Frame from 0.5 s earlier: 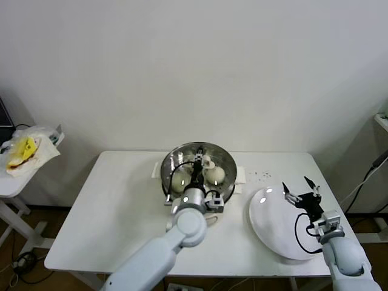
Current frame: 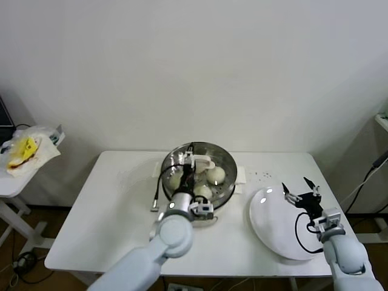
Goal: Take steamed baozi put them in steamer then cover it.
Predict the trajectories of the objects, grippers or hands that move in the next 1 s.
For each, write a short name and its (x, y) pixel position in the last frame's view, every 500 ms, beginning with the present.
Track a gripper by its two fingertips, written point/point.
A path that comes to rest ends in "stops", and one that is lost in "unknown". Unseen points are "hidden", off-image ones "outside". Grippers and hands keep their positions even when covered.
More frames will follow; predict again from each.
robot's left gripper: (193, 143)/(194, 160) (157, 144)/(167, 162) (113, 156)/(137, 168)

